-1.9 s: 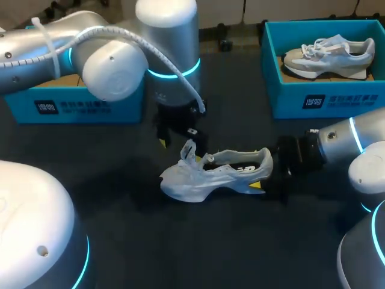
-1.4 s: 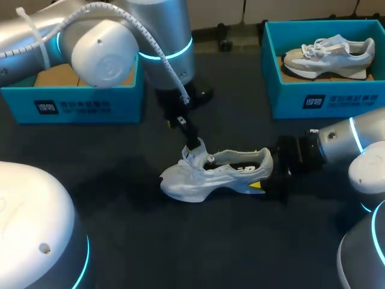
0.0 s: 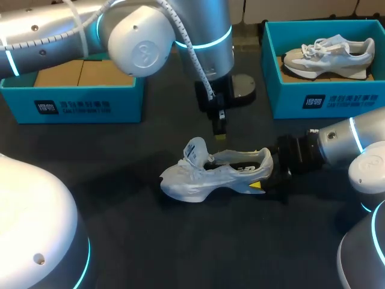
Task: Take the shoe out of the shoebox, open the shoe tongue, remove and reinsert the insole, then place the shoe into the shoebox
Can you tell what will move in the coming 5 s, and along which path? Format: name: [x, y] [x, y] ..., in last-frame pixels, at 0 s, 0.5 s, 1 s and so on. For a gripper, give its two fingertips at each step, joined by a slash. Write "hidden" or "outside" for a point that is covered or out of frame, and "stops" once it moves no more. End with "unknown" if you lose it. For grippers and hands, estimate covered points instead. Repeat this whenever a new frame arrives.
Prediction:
robot's left gripper: [221, 137]/[221, 137] [221, 137]/[221, 137] [229, 147]/[229, 147] [234, 162]/[234, 163] [234, 170]/[234, 171] [235, 176]/[235, 176] [235, 173]/[234, 181] [237, 175]/[235, 183] [235, 179]/[234, 182] [234, 179]/[234, 180] [232, 175]/[232, 176]

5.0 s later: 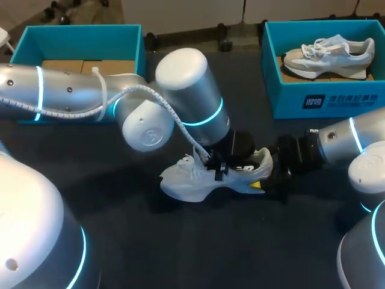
blue and black insole: [219, 171] [220, 169] [221, 168] [222, 166] [223, 164] [225, 164] [226, 164] stops
robot's left gripper: [232, 175]/[232, 176] [227, 168]/[227, 169] [228, 161]/[228, 161] [236, 154]/[236, 155] [238, 150]/[238, 151] [242, 151]/[241, 152] [246, 145]/[245, 157] [246, 145]/[245, 165] [244, 148]/[245, 170] [247, 144]/[249, 168] [248, 147]/[251, 164]

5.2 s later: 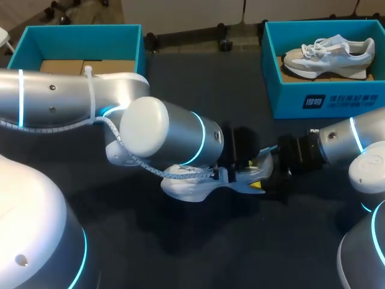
blue and black insole: [229, 164] [232, 161] [247, 145] [258, 130] [268, 116] [276, 102] [279, 96] [282, 90] [284, 90] [287, 93] [283, 98]
robot's left gripper: [248, 151]/[250, 161] [252, 151]/[252, 153] [269, 130]/[269, 132] [280, 116]/[280, 118] [288, 100]/[289, 102] [293, 84]/[294, 86] [297, 74]/[297, 76] [297, 75]/[297, 76] [305, 57]/[305, 58] [305, 52]/[305, 53] [293, 61]/[293, 61]

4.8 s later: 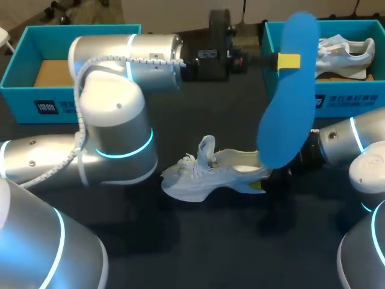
blue and black insole: [289, 95] [276, 103] [264, 111] [257, 114] [254, 114] [252, 113] [250, 110] [252, 109] [251, 108] stops
robot's left gripper: [299, 61]/[299, 61] [284, 64]/[284, 63] [271, 71]/[271, 70] [263, 74]/[263, 73] [260, 76]/[260, 75] [258, 73]/[258, 72] [258, 73]/[258, 72] [259, 69]/[259, 68] [256, 68]/[256, 67] stops

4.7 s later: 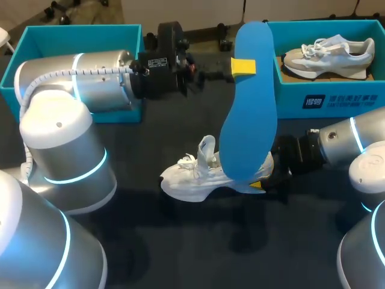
robot's right gripper: [251, 185]/[249, 163] [252, 188]/[250, 161] [257, 180]/[256, 154] [259, 174]/[260, 147] [260, 172]/[261, 144] [258, 171]/[260, 144] [258, 171]/[261, 144] [259, 171]/[261, 144] [259, 169]/[260, 142] [249, 164]/[249, 138] [240, 165]/[239, 142]

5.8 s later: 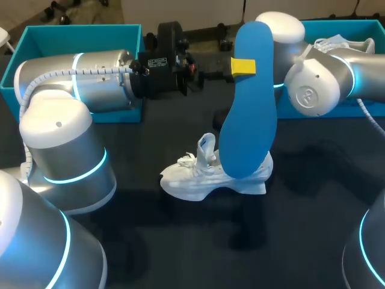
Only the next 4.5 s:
white sneaker: [214, 173] [218, 159] [224, 163] [229, 158] [233, 157] [231, 158] [227, 159] [222, 164] stops
robot's right gripper: [236, 161]/[236, 160] [239, 159]/[240, 158] [246, 162]/[246, 161] [250, 162]/[250, 162] [254, 168]/[254, 167] [250, 170]/[251, 170] [240, 175]/[241, 175] [235, 181]/[236, 181] [223, 178]/[240, 180] [228, 172]/[254, 175]

